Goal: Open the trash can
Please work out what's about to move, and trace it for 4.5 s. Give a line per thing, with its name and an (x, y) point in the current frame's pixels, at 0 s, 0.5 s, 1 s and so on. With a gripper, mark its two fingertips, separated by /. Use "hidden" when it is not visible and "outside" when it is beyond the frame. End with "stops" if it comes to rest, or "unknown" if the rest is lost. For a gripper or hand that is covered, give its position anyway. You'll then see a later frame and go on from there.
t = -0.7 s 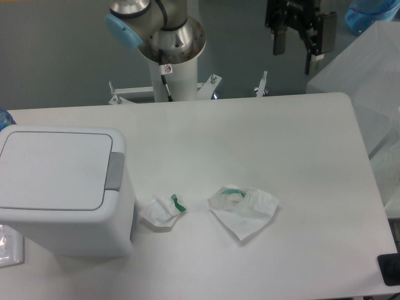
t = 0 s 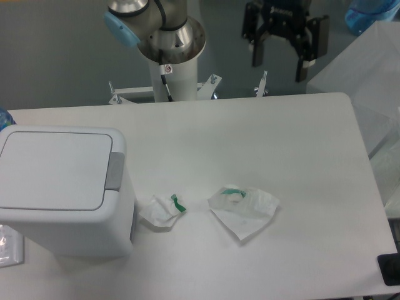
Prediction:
white trash can lid: (54, 171) (54, 171) (54, 171) (54, 171) (54, 171) (54, 171) (54, 171) (54, 171) (43, 165) (7, 146)
gripper: (298, 80)/(257, 66) (277, 104)/(228, 93) (237, 128)/(187, 117) (205, 144)/(156, 133) (187, 170)/(139, 162) (176, 180)/(128, 171) (169, 185)/(122, 176) (167, 186)/(120, 177) stops

